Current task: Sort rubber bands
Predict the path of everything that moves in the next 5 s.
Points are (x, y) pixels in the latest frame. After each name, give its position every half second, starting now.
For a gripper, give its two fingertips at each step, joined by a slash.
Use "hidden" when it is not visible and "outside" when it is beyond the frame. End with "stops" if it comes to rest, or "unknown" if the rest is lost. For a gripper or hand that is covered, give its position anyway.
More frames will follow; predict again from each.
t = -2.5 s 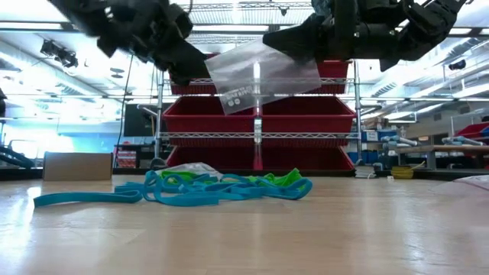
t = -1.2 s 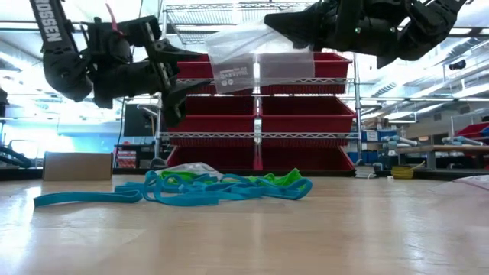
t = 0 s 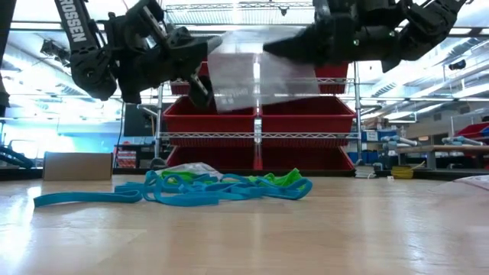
clear zipper bag: (263, 67) (263, 93) (245, 103) (242, 108) (244, 113) stops
robot's left gripper: (219, 38)/(219, 38) (214, 72)/(214, 72) (204, 84)/(204, 84) (210, 66)/(210, 66) (209, 73)/(209, 73) (213, 81)/(213, 81) (213, 81)/(213, 81) (214, 79)/(214, 79) (216, 75)/(216, 75) (215, 77)/(215, 77) (212, 78)/(212, 78)
robot's right gripper: (264, 49)/(263, 49) (271, 78)/(269, 80) (284, 33)/(280, 41) (252, 11)/(250, 19) (232, 30)/(231, 40) (233, 42)/(233, 52) (239, 53)/(239, 62) (241, 58)/(241, 66) (242, 60)/(242, 67) (239, 56)/(239, 64) (238, 57)/(238, 64)

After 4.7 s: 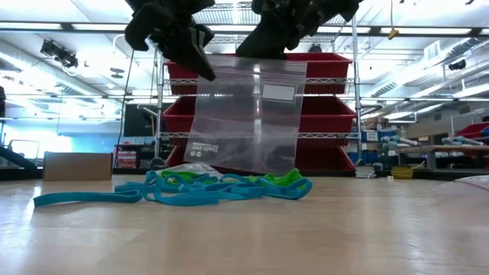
robot's left gripper: (213, 78)/(213, 78) (212, 78)/(212, 78) (212, 77)/(212, 77) (212, 77)/(212, 77) (212, 77)/(212, 77) (213, 77)/(213, 77) (215, 76)/(215, 76) (215, 75)/(215, 75) (216, 73)/(216, 73) (222, 68)/(222, 68) (226, 62)/(226, 62)
robot's right gripper: (237, 55)/(238, 62) (238, 57)/(238, 64) (237, 57)/(238, 64) (236, 55)/(237, 62) (237, 56)/(237, 63) (236, 50)/(235, 58) (240, 55)/(240, 63) (239, 55)/(239, 63) (244, 65)/(244, 71) (256, 72)/(255, 78) (277, 88)/(275, 93)

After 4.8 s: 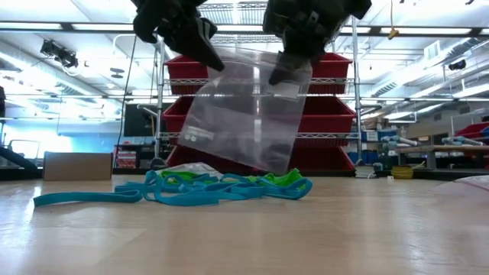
clear zipper bag: (249, 107) (240, 104) (239, 107) (235, 108) (228, 105) (233, 115) (240, 115) (234, 113) (234, 114) stops
robot's left gripper: (222, 68)/(222, 68) (227, 58)/(227, 58) (221, 69)/(218, 69) (238, 38)/(233, 45) (253, 48)/(244, 54) (257, 74)/(249, 82) (250, 90)/(250, 91) (239, 99)/(239, 99) (244, 95)/(244, 95) (251, 86)/(251, 86) (254, 79)/(254, 79)
robot's right gripper: (271, 84)/(269, 89) (280, 92)/(279, 95) (279, 93)/(279, 93) (276, 96)/(276, 96) (266, 87)/(266, 87) (265, 90)/(265, 90) (260, 87)/(260, 87) (252, 86)/(252, 86) (257, 86)/(256, 90) (260, 89)/(259, 93) (263, 89)/(262, 92)

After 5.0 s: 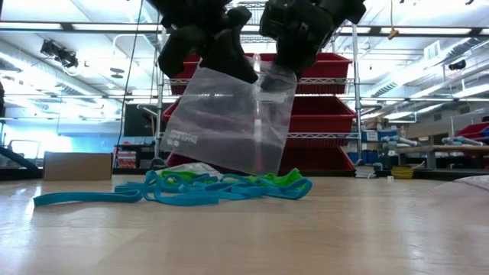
clear zipper bag: (231, 117) (226, 117) (240, 115) (255, 128) (268, 139) (272, 143) (277, 151) (277, 154) (274, 153) (270, 153) (248, 144)
blue rubber band: (145, 181) (145, 181) (145, 181) (145, 181) (145, 181) (145, 181) (145, 181) (150, 157) (159, 117) (167, 77) (214, 72)
robot's left gripper: (254, 79)/(254, 79) (245, 84)/(245, 84) (254, 82)/(253, 83) (241, 35)/(241, 38) (196, 76)/(193, 79) (183, 125)/(179, 125) (156, 158)/(151, 159) (151, 169)/(149, 167) (154, 180)/(154, 180) (182, 76)/(182, 76) (225, 61)/(225, 61)
robot's right gripper: (263, 89)/(262, 92) (262, 100)/(262, 100) (257, 96)/(257, 96) (267, 103)/(267, 103) (279, 106)/(279, 106) (284, 107)/(284, 107) (287, 124)/(287, 124) (283, 127)/(283, 127) (282, 127)/(282, 127) (278, 126)/(278, 126) (259, 112)/(259, 112)

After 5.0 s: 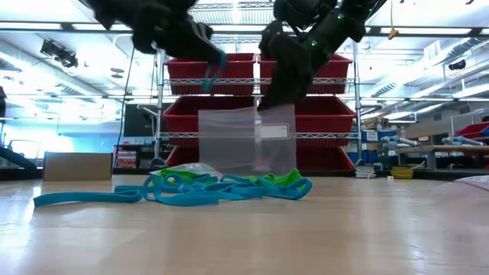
clear zipper bag: (248, 144) (243, 140) (242, 138) (245, 139) (251, 133) (268, 119) (276, 117) (273, 114) (275, 118) (307, 159) (330, 177)
blue rubber band: (214, 72) (237, 76) (243, 104) (241, 135) (240, 135) (256, 119) (263, 115) (261, 111) (265, 118) (295, 165) (312, 179)
blue rubber band: (140, 189) (140, 189) (140, 189) (140, 189) (140, 189) (140, 189) (140, 189) (143, 188) (158, 171) (176, 111) (201, 65)
robot's left gripper: (225, 61)/(225, 61) (245, 67)/(245, 67) (250, 98)/(249, 98) (246, 98)/(244, 101) (225, 96)/(222, 97) (187, 114)/(175, 109) (145, 158)/(126, 155) (150, 196)/(130, 202) (149, 200)/(148, 200) (178, 81)/(178, 81) (201, 56)/(201, 56)
robot's right gripper: (259, 112)/(259, 112) (254, 107)/(254, 107) (250, 103)/(250, 103) (253, 107)/(253, 107) (257, 108)/(257, 108) (274, 78)/(274, 78) (277, 72)/(277, 72) (274, 65)/(274, 65) (271, 59)/(271, 59) (271, 56)/(271, 56) (344, 117)/(342, 118)

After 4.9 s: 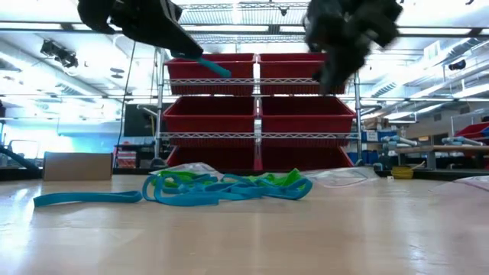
clear zipper bag: (330, 177) (328, 177) (325, 177) (320, 176) (313, 174) (307, 172) (275, 169) (236, 124) (220, 95) (217, 97) (216, 97)
blue rubber band: (312, 179) (311, 179) (310, 179) (304, 178) (298, 176) (292, 175) (262, 171) (229, 114) (214, 81) (210, 89) (207, 90)
blue rubber band: (202, 64) (198, 70) (194, 77) (195, 77) (197, 76) (199, 75) (202, 76) (219, 47) (237, 34) (247, 45) (242, 47)
robot's left gripper: (201, 51)/(201, 51) (204, 61)/(204, 61) (205, 62)/(205, 62) (205, 61)/(205, 61) (205, 61)/(205, 61) (207, 57)/(207, 57) (212, 57)/(212, 57) (227, 34)/(227, 34) (246, 6)/(246, 6) (255, 34)/(255, 34) (236, 53)/(236, 53)
robot's right gripper: (323, 98)/(323, 99) (358, 161)/(349, 158) (363, 176)/(354, 171) (361, 166)/(352, 158) (365, 179)/(358, 171) (339, 169)/(336, 162) (295, 183)/(295, 183) (270, 117)/(270, 117) (251, 82)/(251, 82) stops

